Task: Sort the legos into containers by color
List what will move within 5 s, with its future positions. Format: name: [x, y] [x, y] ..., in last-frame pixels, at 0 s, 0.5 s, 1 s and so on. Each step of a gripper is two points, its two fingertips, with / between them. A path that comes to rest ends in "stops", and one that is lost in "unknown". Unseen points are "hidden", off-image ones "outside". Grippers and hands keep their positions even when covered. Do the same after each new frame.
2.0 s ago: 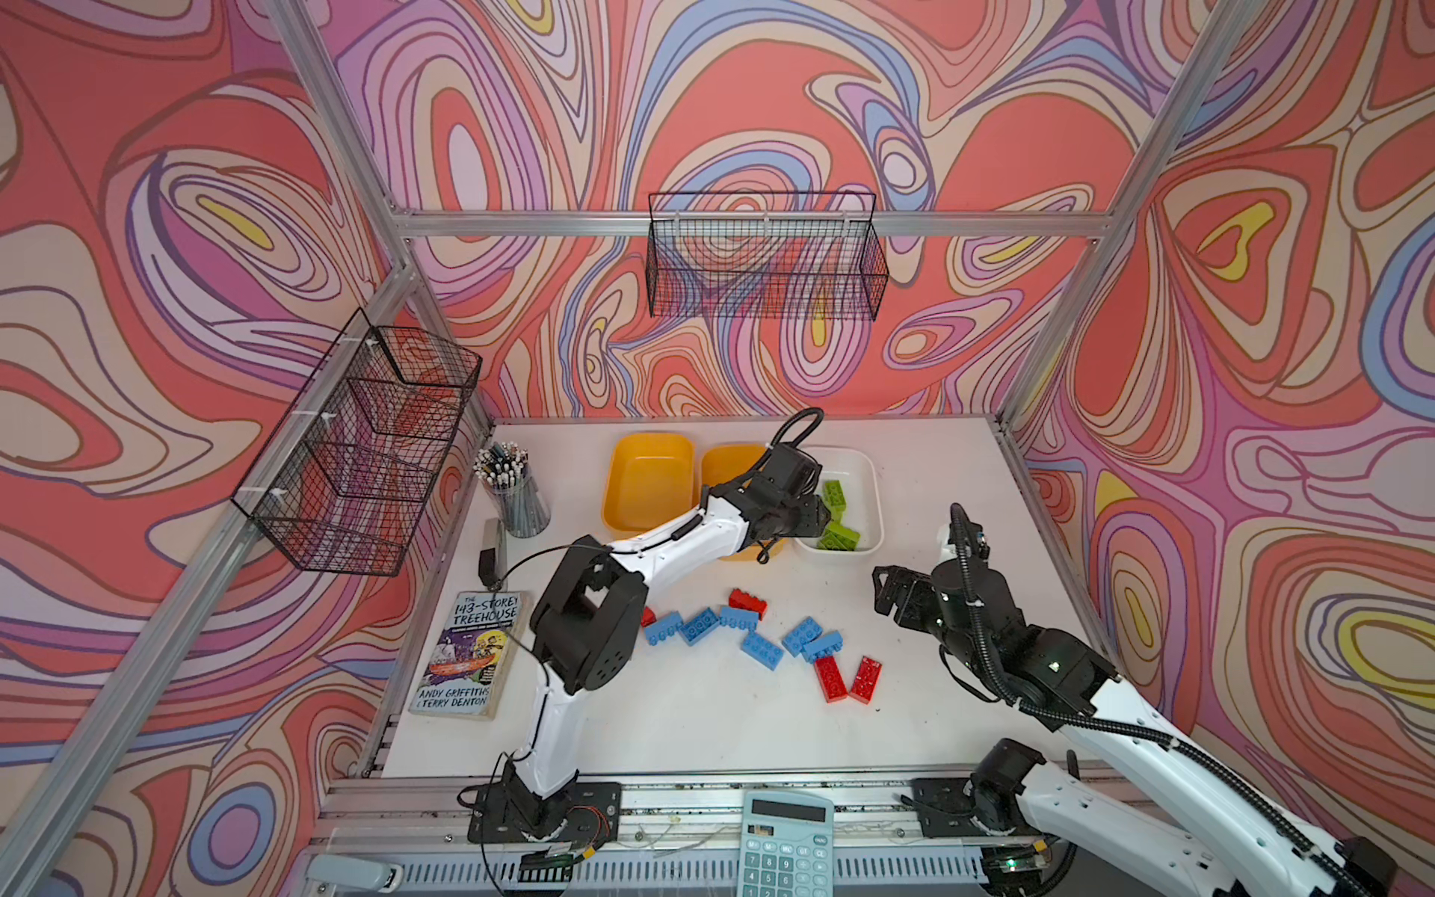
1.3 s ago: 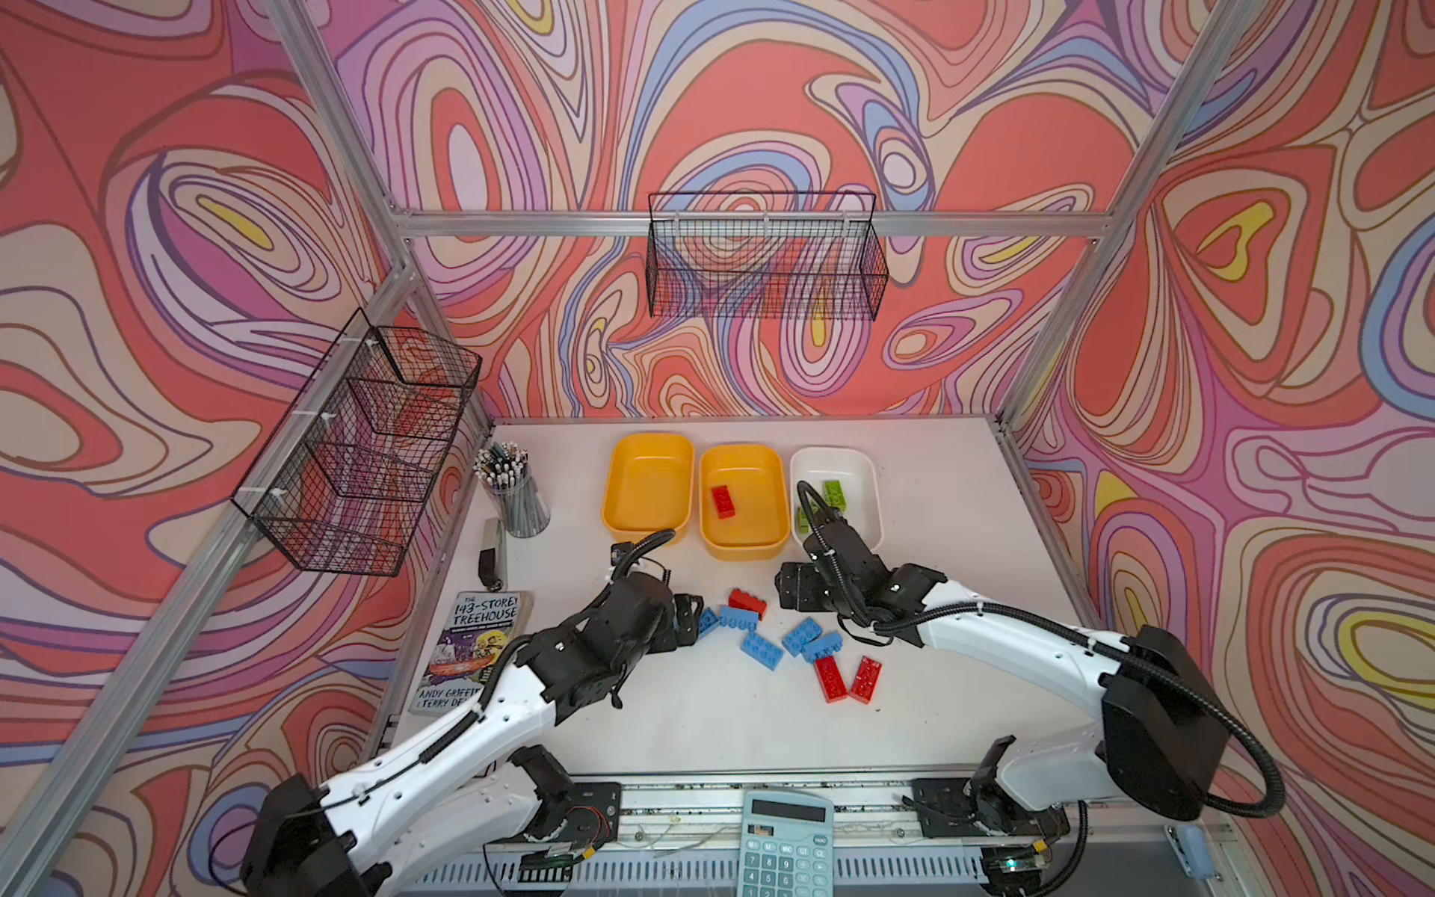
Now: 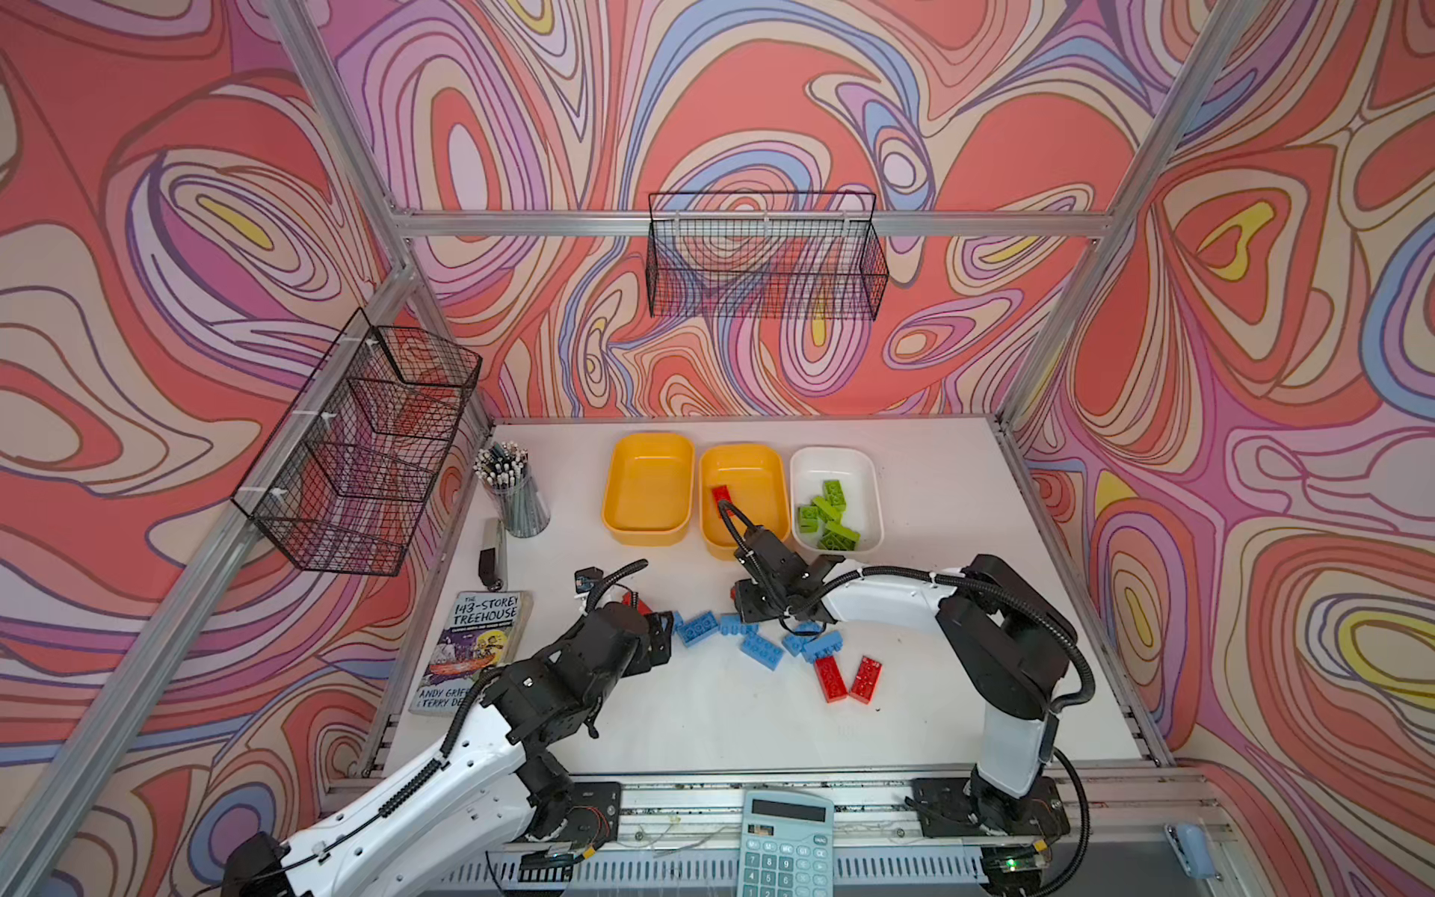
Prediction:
left gripper: [661, 612]/[668, 653] [661, 612]/[668, 653] [655, 611]/[663, 650] [642, 611]/[656, 644] [631, 610]/[657, 628] [630, 608]/[661, 611] [630, 610]/[659, 605] [631, 612]/[659, 605] [637, 617]/[662, 607] [645, 623]/[667, 612] [648, 621]/[671, 610]
right gripper: [742, 590]/[738, 617] [749, 586]/[744, 610] [735, 520]/[736, 547] [729, 488]/[732, 517] [740, 497]/[744, 530] [772, 521]/[777, 557] [794, 540]/[800, 576] [800, 544]/[806, 580] [808, 548]/[814, 585] [814, 552]/[821, 588] [818, 552]/[825, 590]

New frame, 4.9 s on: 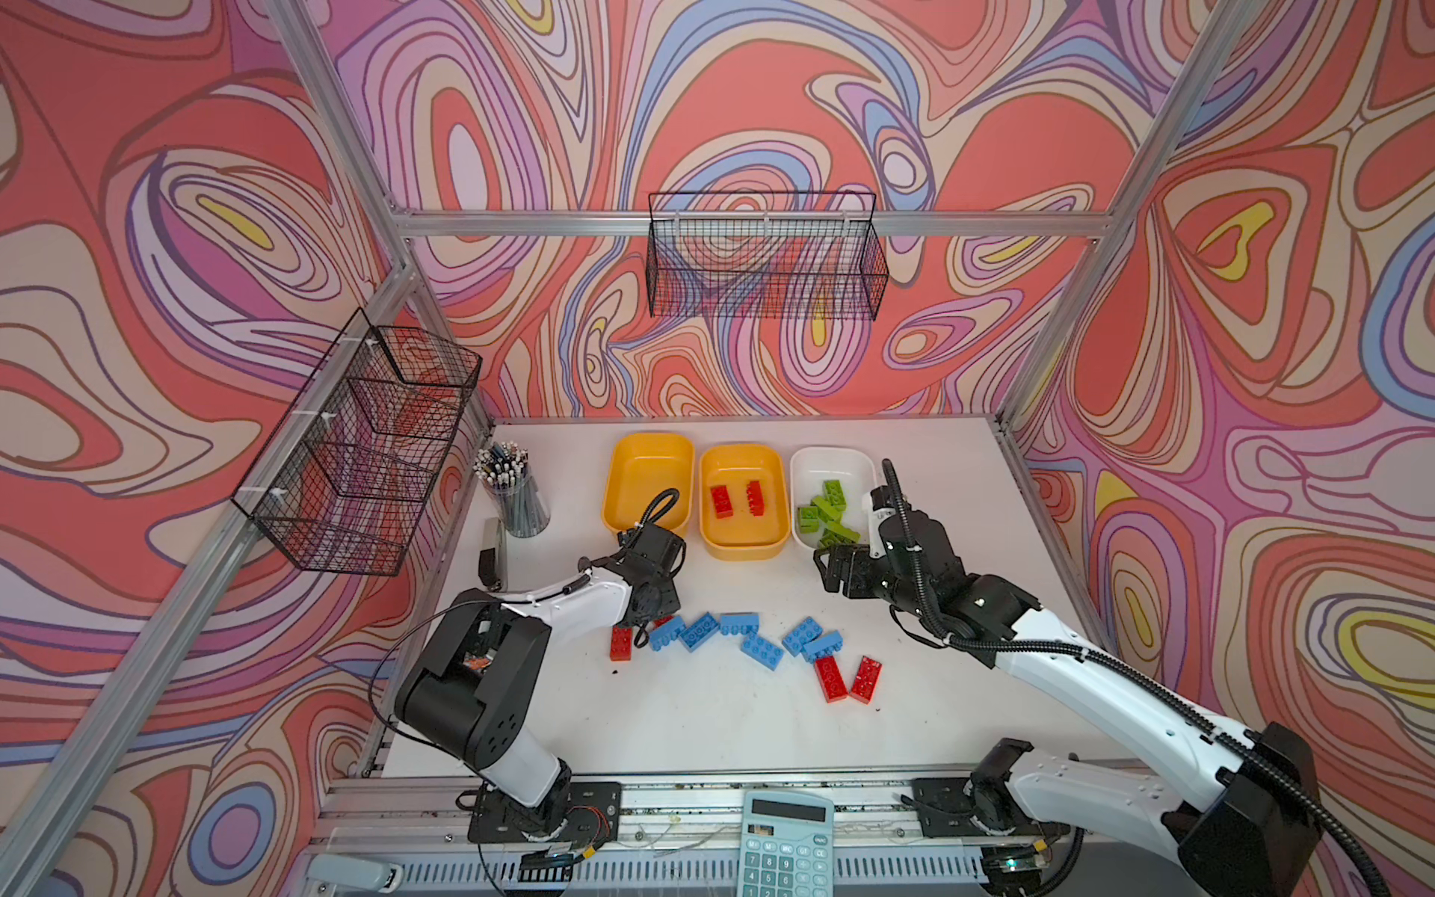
red lego brick: [659, 617] [661, 605] [682, 568] [722, 526] [743, 520] stops
left gripper: [648, 623]/[670, 612] [649, 607]/[672, 599] [672, 568]/[695, 563] [712, 525]/[734, 523] [731, 518]/[756, 516] [700, 551]/[730, 546] [644, 605]/[676, 601] [610, 644]/[641, 642] [616, 647]/[641, 647] [629, 639]/[651, 637] [643, 599]/[666, 596]

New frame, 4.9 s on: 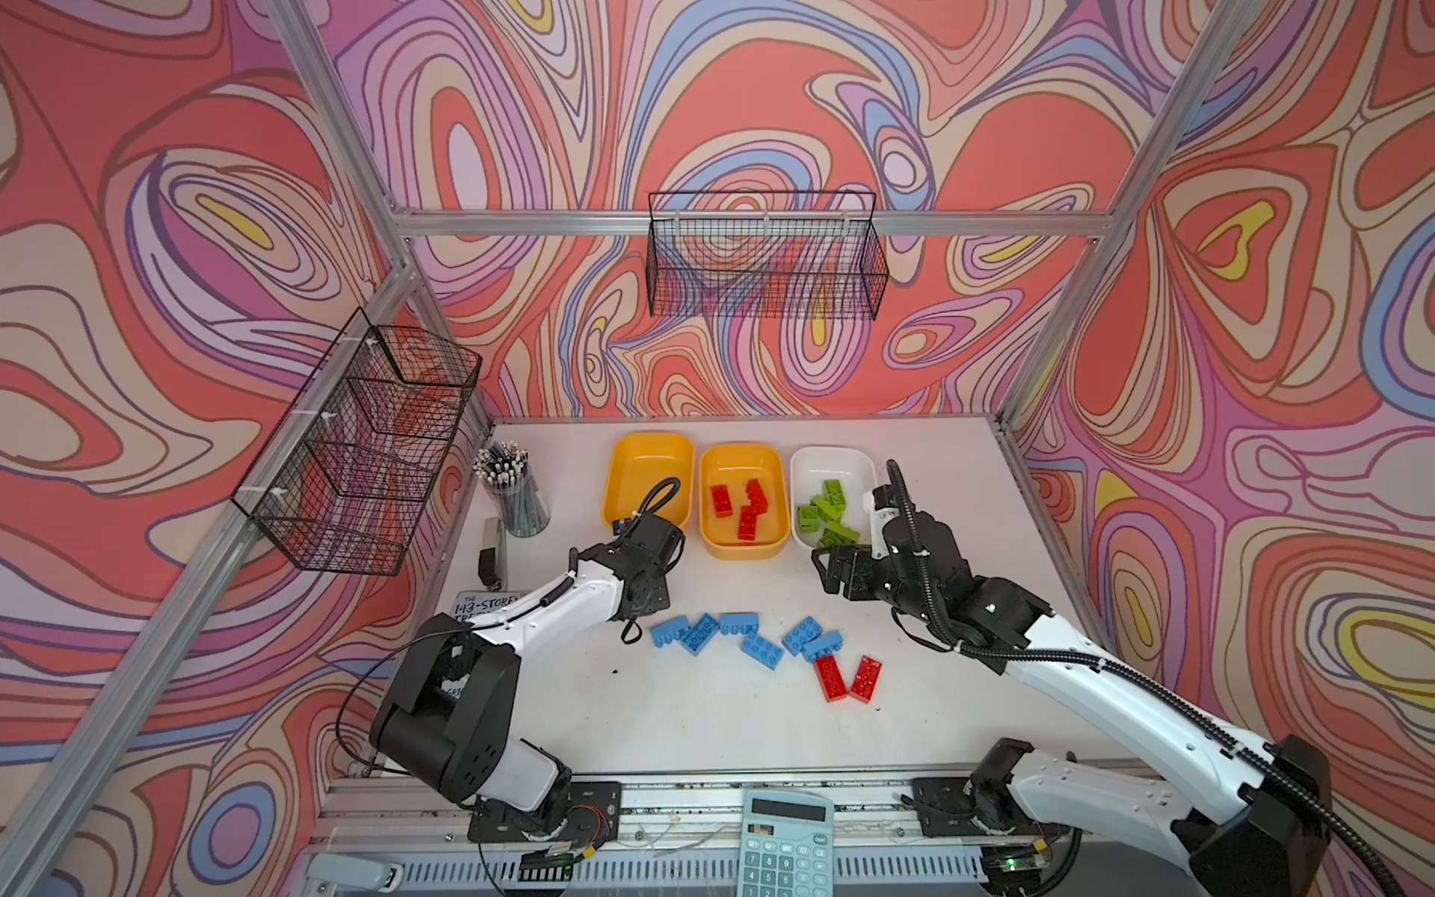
red lego brick: [830, 677] [830, 677] [830, 677] [830, 677] [830, 677] hidden [794, 635] hidden [763, 517] stops
left gripper: [637, 610]/[659, 608] [687, 539]/[710, 536] [731, 508]/[750, 516] [734, 519]/[741, 550] [678, 602]/[676, 644] [671, 608]/[668, 651] [673, 610]/[671, 653] [677, 610]/[673, 653] [681, 610]/[678, 652] [712, 606]/[704, 649] [748, 610]/[736, 650]
right gripper: [816, 554]/[823, 592] [822, 561]/[830, 599] [828, 586]/[835, 624] [823, 622]/[832, 658] [812, 661]/[834, 680] [810, 669]/[831, 680] [782, 629]/[802, 633] [748, 517]/[769, 521] [749, 514]/[773, 523] [818, 567]/[823, 597] [854, 632]/[860, 661]

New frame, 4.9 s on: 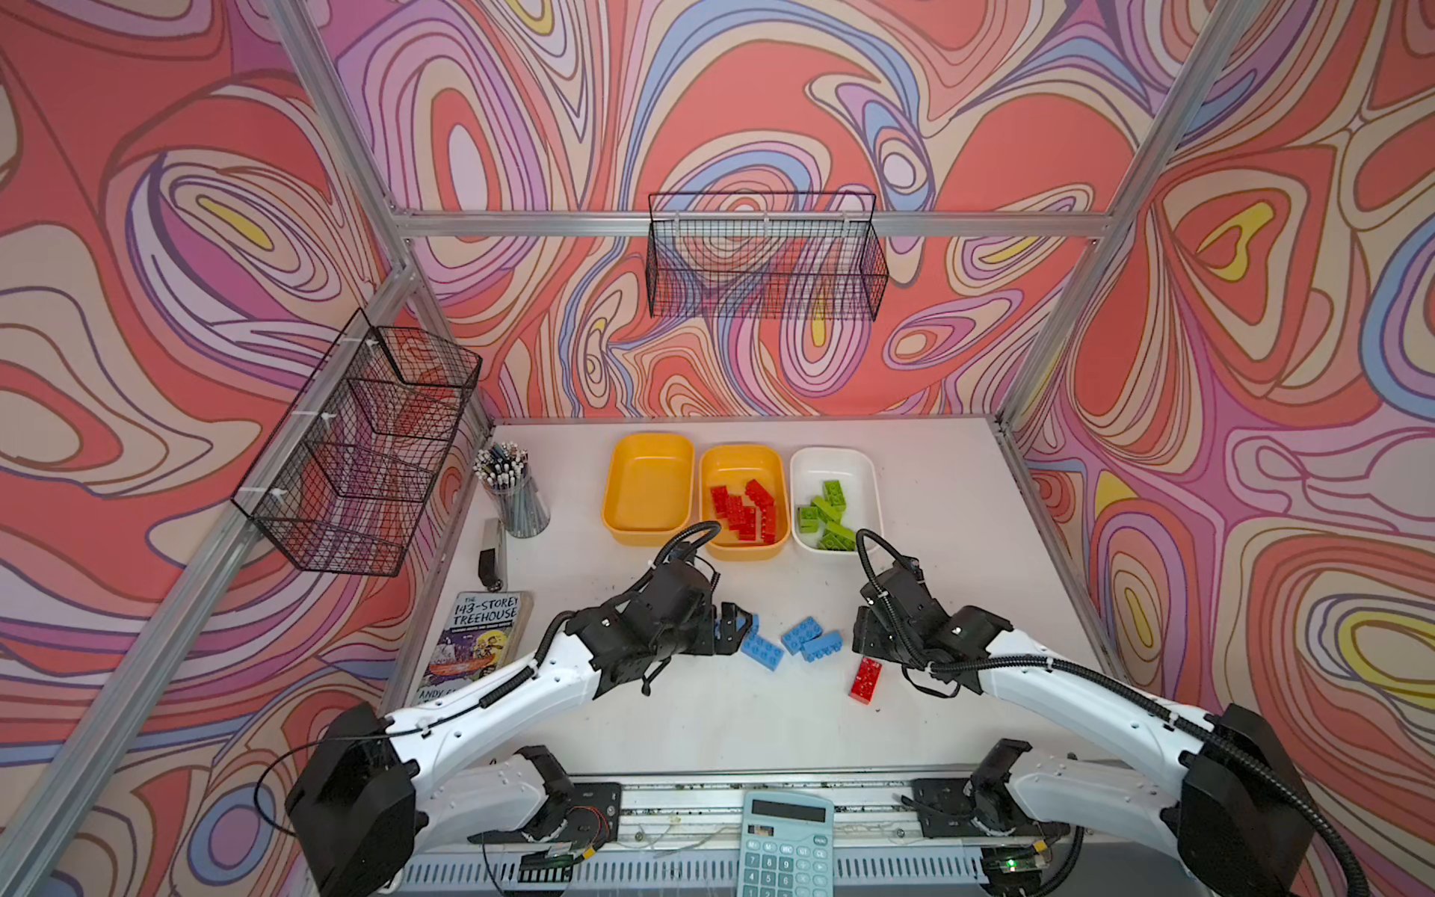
red lego brick: [865, 677] hidden hidden hidden [720, 525] stops
left gripper: [747, 610]/[735, 650] [751, 610]/[740, 650] [749, 608]/[738, 648] [722, 612]/[713, 655] [704, 619]/[700, 657] [671, 621]/[682, 646] [656, 625]/[673, 644] [646, 626]/[671, 631] [646, 626]/[668, 630] [654, 525]/[677, 524] [659, 484]/[683, 480]
right gripper: [857, 621]/[859, 655] [843, 677]/[865, 686] [836, 653]/[857, 662] [753, 502]/[758, 525] [729, 487]/[733, 518] [787, 511]/[791, 547] [798, 522]/[804, 560] [811, 527]/[817, 565] [818, 531]/[827, 571] [824, 551]/[833, 589] [827, 559]/[837, 598]

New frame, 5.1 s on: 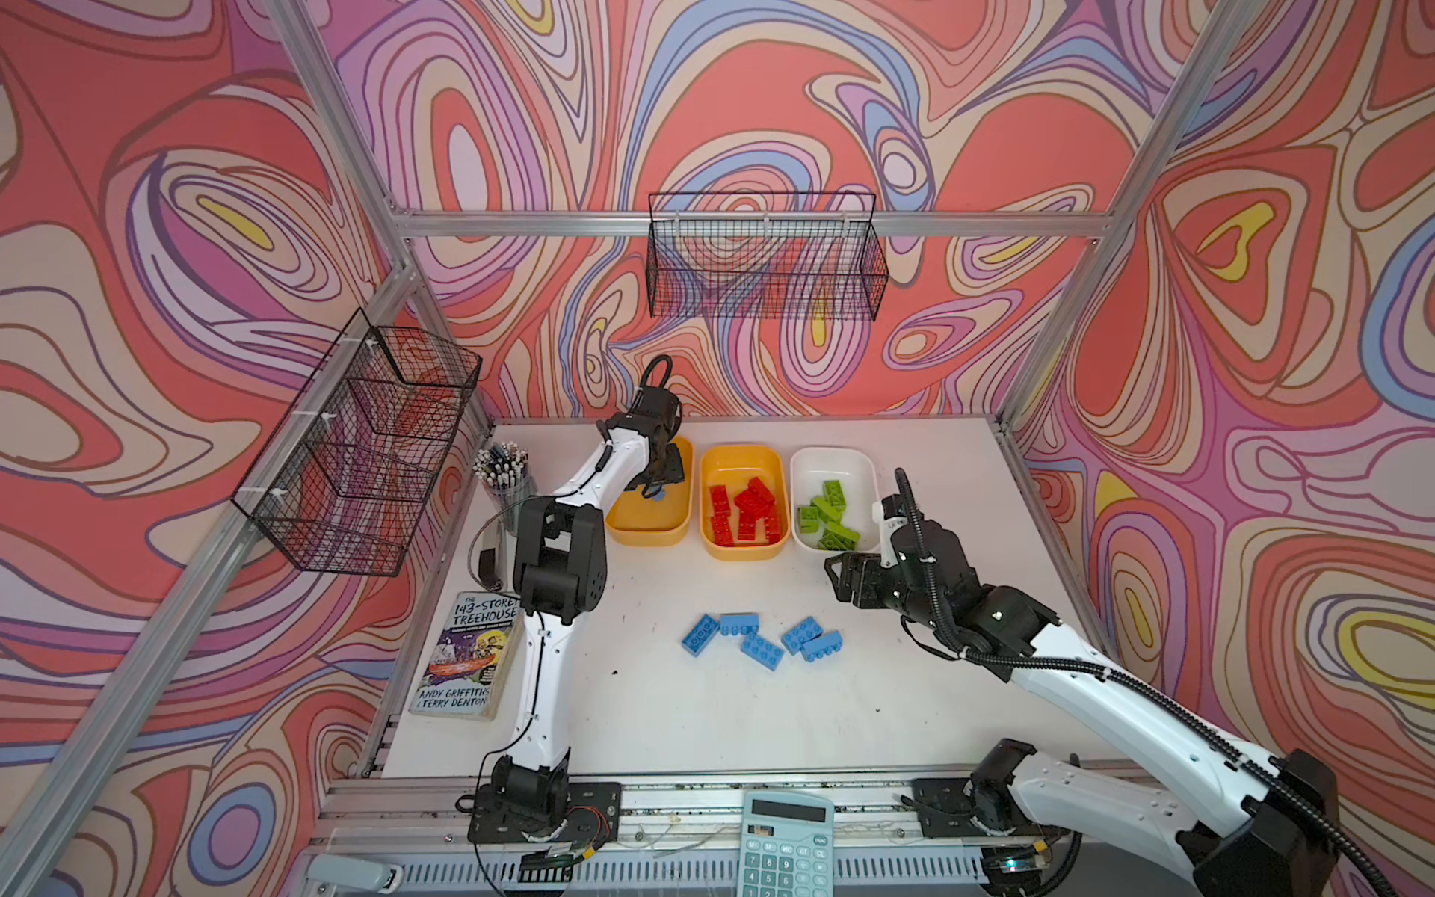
blue lego brick: [700, 632] [700, 632] [700, 632] hidden hidden hidden hidden hidden [637, 484] stops
left gripper: [659, 480]/[684, 475] [676, 571]/[692, 585] [687, 627]/[701, 650] [691, 630]/[708, 650] [686, 624]/[704, 639] [657, 503]/[675, 514] [661, 484]/[675, 500] [709, 507]/[717, 534] [749, 610]/[762, 632] [744, 617]/[751, 641] [743, 614]/[750, 637]
right gripper: [827, 561]/[839, 599] [825, 554]/[837, 592] [828, 552]/[842, 592] [840, 558]/[854, 601] [833, 558]/[846, 598] [820, 551]/[831, 589] [815, 547]/[826, 583] [812, 540]/[823, 579] [852, 567]/[863, 608] [863, 574]/[874, 617] [858, 576]/[869, 618]

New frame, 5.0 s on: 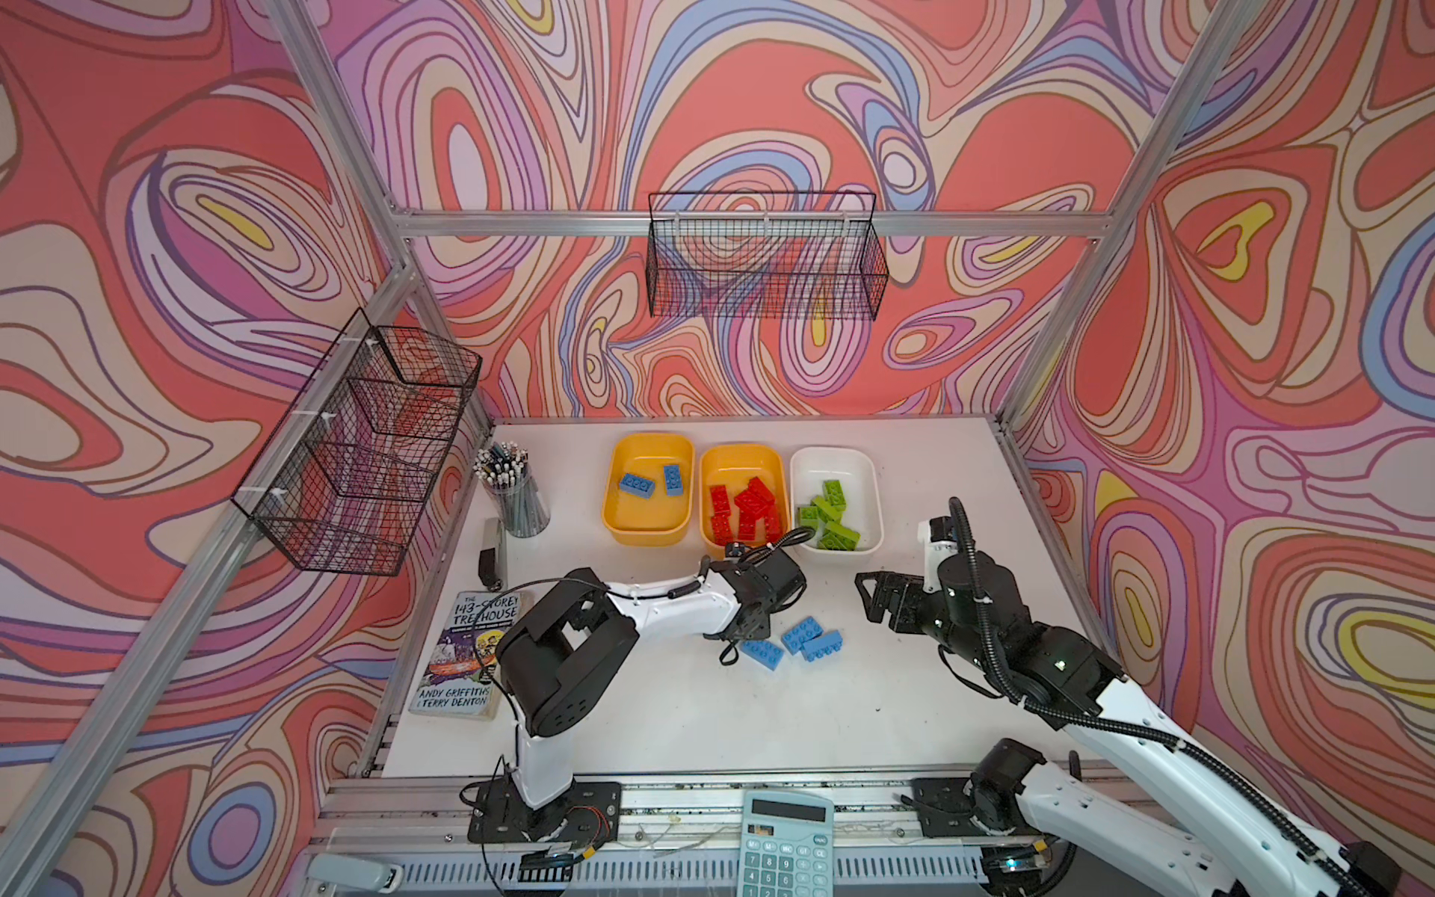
left gripper: [744, 617]/[751, 639] [729, 581]/[735, 603] [661, 502]/[670, 522] [645, 469]/[656, 487] [687, 503]/[691, 531] [764, 600]/[757, 633] [780, 649]/[768, 679] [777, 652]/[766, 676] [764, 640]/[753, 662] [720, 587]/[712, 610] [687, 526]/[682, 552]
right gripper: [859, 576]/[870, 619] [850, 572]/[861, 612] [834, 556]/[845, 597] [822, 544]/[829, 584] [824, 545]/[832, 585] [840, 558]/[852, 599] [853, 566]/[866, 608] [855, 567]/[868, 610] [857, 567]/[870, 610] [853, 565]/[864, 607] [827, 552]/[836, 592]

